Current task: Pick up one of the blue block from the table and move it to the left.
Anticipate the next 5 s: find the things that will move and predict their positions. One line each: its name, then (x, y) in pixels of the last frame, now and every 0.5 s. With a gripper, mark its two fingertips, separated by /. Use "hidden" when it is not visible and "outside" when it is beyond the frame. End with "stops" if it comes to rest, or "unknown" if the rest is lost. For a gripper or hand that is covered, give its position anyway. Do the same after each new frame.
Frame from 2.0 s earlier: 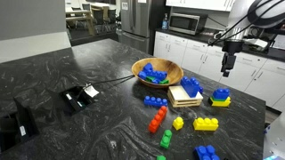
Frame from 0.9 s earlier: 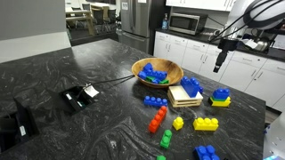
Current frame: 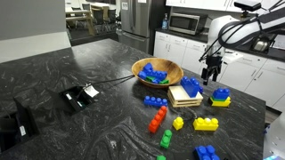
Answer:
gripper: (214, 81)/(206, 85) (214, 82)/(205, 86) (214, 84)/(203, 88) (215, 82)/(203, 85) (212, 83)/(200, 86) (209, 83)/(197, 87) (210, 83)/(199, 87) (214, 83)/(202, 87) (213, 80)/(201, 84) (212, 82)/(201, 86) (210, 86)/(201, 91)

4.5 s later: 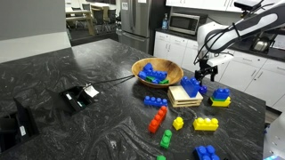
dark blue toy block: (201, 89) (201, 89) (201, 89) (201, 89) (202, 83) (203, 70) (202, 65) (201, 73) (200, 80) (201, 85) (206, 91)
gripper: (212, 81)/(201, 85) (211, 86)/(201, 90) (209, 88)/(202, 92) (207, 88)/(202, 91) (209, 83)/(204, 86) (211, 70)/(206, 73) (211, 63)/(209, 67) (206, 64)/(209, 70) (203, 74)/(211, 83) (200, 77)/(211, 85) (200, 80)/(213, 89)

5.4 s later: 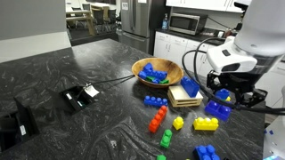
dark blue toy block: (218, 110) (224, 117) (226, 123) (236, 150) hidden hidden hidden hidden hidden hidden hidden
gripper: (213, 96)/(230, 105) (217, 102)/(236, 111) (218, 107)/(238, 117) (228, 134)/(251, 150) (235, 146)/outside (235, 149)/outside outside outside outside outside outside

